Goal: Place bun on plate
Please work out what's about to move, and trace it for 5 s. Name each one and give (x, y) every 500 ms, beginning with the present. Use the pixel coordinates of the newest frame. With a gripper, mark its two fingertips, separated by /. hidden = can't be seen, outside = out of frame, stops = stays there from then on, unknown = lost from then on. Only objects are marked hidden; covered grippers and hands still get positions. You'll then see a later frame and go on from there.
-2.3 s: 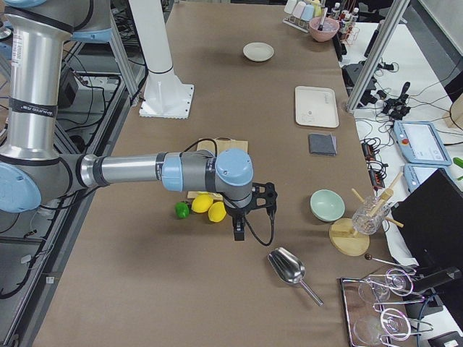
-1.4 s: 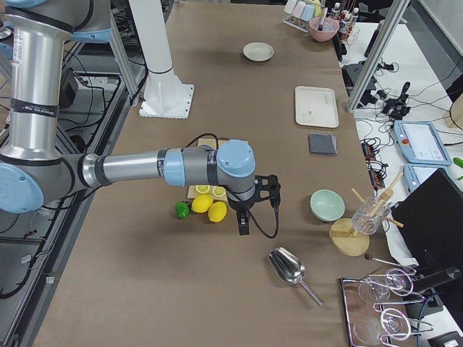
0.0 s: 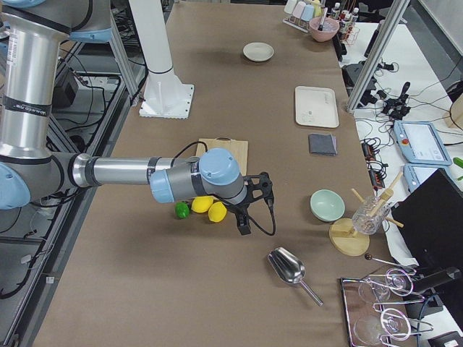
round cream plate: (258, 51) (258, 51) (258, 51) (258, 51) (258, 51) (257, 52) (258, 54) (263, 63) (263, 72) (256, 84) (249, 96)
robot's left gripper: outside (261, 7)/(258, 11) (260, 24)/(258, 27) (259, 37)/(257, 40) (260, 42)/(257, 45) (258, 45)/(257, 46) (259, 47)/(259, 47) (267, 50)/(267, 50) (262, 69)/(263, 69) (254, 82)/(254, 82) (246, 90)/(246, 90)
robot's right gripper: (243, 200)/(248, 226) (246, 185)/(251, 207) (246, 173)/(248, 193) (246, 168)/(249, 188) stops

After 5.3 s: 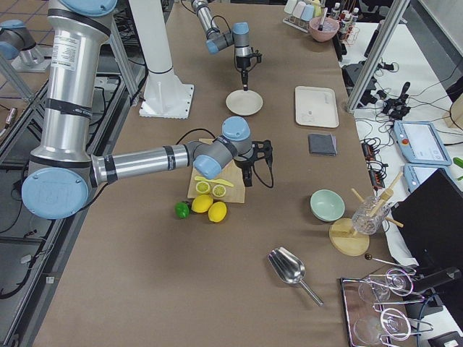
pale bun: hidden hidden (221, 160) (221, 160) (221, 160) (221, 160) (221, 160) (223, 157) (230, 142) (235, 128) (238, 116)
robot's left gripper: (246, 90)/(246, 90) (263, 65)/(263, 69) (278, 27)/(277, 33) (273, 0)/(273, 6) outside/(271, 2) stops
robot's right gripper: (248, 164)/(250, 184) (249, 151)/(249, 169) (244, 144)/(242, 160) (237, 148)/(233, 164) (229, 151)/(224, 166) (225, 153)/(221, 168) (222, 155)/(219, 169) (221, 159)/(220, 163) (228, 144)/(228, 146) (238, 115)/(237, 117) (242, 98)/(241, 100)

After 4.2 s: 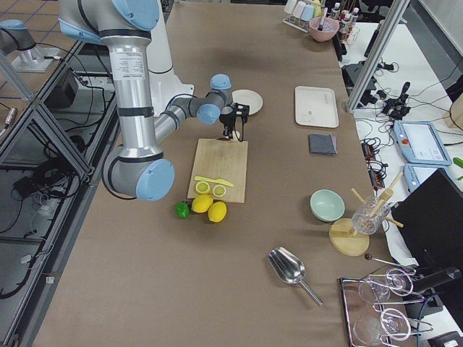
pale bun: (233, 135) (236, 123) (240, 110) (242, 101) (243, 101) hidden hidden hidden (243, 100) stops
robot's left gripper: outside/(270, 3) outside/(270, 3) outside/(269, 3) outside/(269, 4) outside/(265, 5) outside/(259, 4) outside/(259, 3) outside/(263, 0) stops
robot's right gripper: (233, 131)/(233, 132) (240, 105)/(240, 107) (242, 95)/(240, 101) (243, 89)/(240, 100) (254, 87)/(250, 98) (270, 93)/(269, 107) (278, 113)/(280, 128) (269, 162)/(274, 181) (257, 191)/(264, 214) (241, 208)/(244, 234) (238, 214)/(239, 240)

